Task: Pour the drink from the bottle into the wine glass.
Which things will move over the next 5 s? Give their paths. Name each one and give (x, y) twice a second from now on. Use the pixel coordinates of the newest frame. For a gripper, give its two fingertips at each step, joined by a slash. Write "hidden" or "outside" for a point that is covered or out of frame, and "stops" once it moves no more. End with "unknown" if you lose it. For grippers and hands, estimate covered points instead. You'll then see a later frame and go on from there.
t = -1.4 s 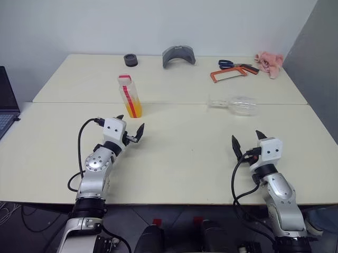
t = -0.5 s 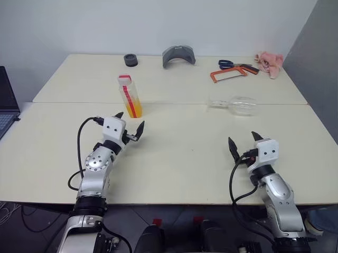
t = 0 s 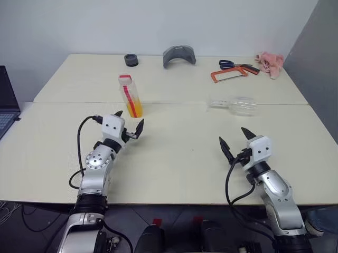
clear bottle with orange drink: (130, 98) (131, 98) (132, 97) (132, 97) (134, 97) (135, 96) (135, 96) (136, 96) (157, 105) (189, 137) (197, 144)
white bottle cap with red stripe: (125, 79) (125, 79) (126, 78) (126, 77) (129, 77) (129, 77) (130, 77) (131, 77) (153, 86) (191, 118) (201, 127)
clear wine glass: (234, 105) (235, 105) (236, 105) (236, 105) (238, 106) (239, 106) (239, 106) (239, 106) (242, 106) (239, 106) (239, 106)
left gripper: (123, 110)/(144, 119) (121, 105)/(143, 111) (120, 99)/(142, 103) (119, 93)/(142, 95) (121, 88)/(144, 88) (121, 86)/(144, 87) (123, 85)/(143, 85) (125, 83)/(142, 82) (151, 90)/(165, 92) (194, 119)/(201, 132) (204, 127)/(209, 144)
right gripper: (219, 137)/(241, 127) (210, 136)/(230, 124) (201, 136)/(219, 121) (192, 135)/(209, 118) (186, 129)/(202, 108) (182, 130)/(198, 109) (183, 131)/(199, 110) (184, 132)/(199, 111) (189, 133)/(205, 111) (188, 128)/(206, 107) (186, 129)/(202, 112)

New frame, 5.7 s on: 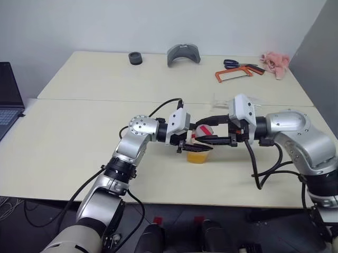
clear bottle with orange drink: (200, 146) (197, 142) (199, 140) (199, 140) (200, 141) (199, 139) (200, 137) (200, 138) (200, 138) (199, 136) (197, 134)
white bottle cap with red stripe: (204, 132) (200, 126) (202, 124) (201, 124) (201, 126) (199, 123) (201, 121) (200, 124) (198, 124) (196, 121) (194, 119)
left gripper: (209, 131)/(213, 149) (205, 125)/(210, 141) (207, 123)/(212, 139) (207, 123)/(212, 139) (207, 126)/(211, 142) (206, 123)/(210, 138) (207, 121)/(212, 137) (207, 123)/(211, 140) (205, 123)/(210, 139) (203, 120)/(208, 136) (201, 118)/(206, 134)
right gripper: (195, 139)/(195, 123) (202, 144)/(211, 120) (185, 128)/(204, 114) (191, 124)/(202, 115) (191, 140)/(198, 118) (194, 135)/(207, 114) (189, 125)/(209, 110) (192, 128)/(199, 115) (195, 129)/(202, 111) (196, 123)/(209, 102) (195, 119)/(211, 99)

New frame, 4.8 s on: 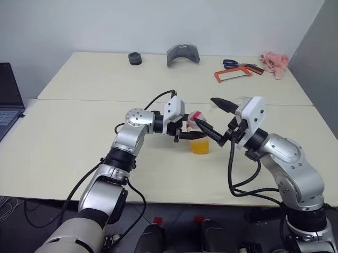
right gripper: (194, 118)/(210, 99) (196, 119)/(213, 101) (194, 123)/(210, 105) (188, 122)/(204, 104) (191, 120)/(208, 103) (200, 119)/(217, 102) (208, 117)/(226, 102) (203, 120)/(220, 104) (198, 121)/(214, 104) (193, 122)/(209, 105) (193, 122)/(209, 105)

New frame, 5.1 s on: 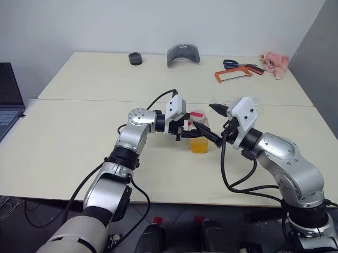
clear bottle with orange drink: (199, 133) (199, 133) (199, 133) (199, 133) (199, 134) (200, 134) (201, 134) (201, 134) (199, 133) (197, 133) (190, 128)
white bottle cap with red stripe: (198, 117) (198, 117) (198, 117) (198, 117) (199, 117) (201, 118) (202, 118) (202, 116) (234, 118) (266, 119) (303, 103)
left gripper: (204, 118)/(209, 133) (204, 118)/(209, 133) (204, 118)/(209, 133) (204, 118)/(209, 133) (205, 118)/(210, 133) (206, 118)/(211, 133) (208, 118)/(212, 133) (208, 118)/(212, 133) (206, 117)/(211, 132) (205, 116)/(210, 131) (197, 111)/(204, 125)
right gripper: (193, 122)/(209, 105) (193, 121)/(209, 105) (194, 121)/(210, 105) (195, 121)/(211, 105) (198, 124)/(214, 106) (194, 128)/(210, 107) (194, 124)/(209, 105) (193, 119)/(201, 107) (217, 125)/(223, 117) (241, 132)/(244, 128) (248, 147)/(253, 143)

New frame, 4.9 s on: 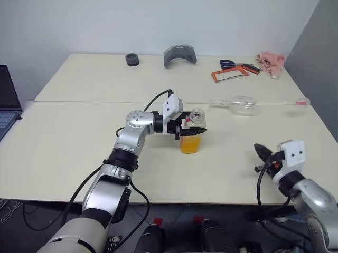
clear bottle with orange drink: (193, 132) (178, 114) (136, 103) (112, 100) (111, 101) (111, 101) (113, 101) (114, 101) (106, 102) stops
clear wine glass: (236, 105) (236, 105) (238, 106) (237, 106) (237, 105) (237, 105) (237, 106) (238, 106) (231, 104) (229, 103) (229, 102)
left gripper: (202, 115)/(208, 130) (178, 98)/(190, 107) (129, 89)/(144, 91) (100, 90)/(121, 89) (100, 103)/(123, 103) (102, 118)/(125, 119) (112, 129)/(134, 134) (141, 127)/(157, 141) (155, 120)/(167, 138) (158, 118)/(169, 136) (158, 118)/(169, 136)
right gripper: (254, 145)/(256, 143) (226, 155)/(240, 142) (180, 136)/(195, 119) (155, 129)/(168, 109) (158, 135)/(170, 116) (175, 148)/(187, 131) (192, 144)/(208, 137) (209, 122)/(225, 129) (209, 101)/(223, 113) (216, 95)/(225, 107) (224, 96)/(228, 105)

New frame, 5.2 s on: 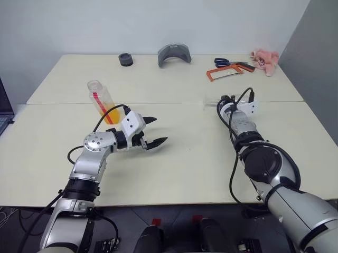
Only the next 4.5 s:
clear wine glass: (229, 102) (229, 96) (230, 94) (232, 95) (232, 95) (233, 95) (233, 95) (233, 96) (234, 96) (232, 102)
right gripper: (227, 97)/(229, 105) (226, 95)/(227, 102) (206, 99)/(217, 100) (208, 101)/(224, 106) (214, 102)/(233, 103) (220, 102)/(243, 100) (225, 102)/(250, 98) (214, 106)/(235, 105) (204, 111)/(221, 113) (199, 119)/(217, 118)

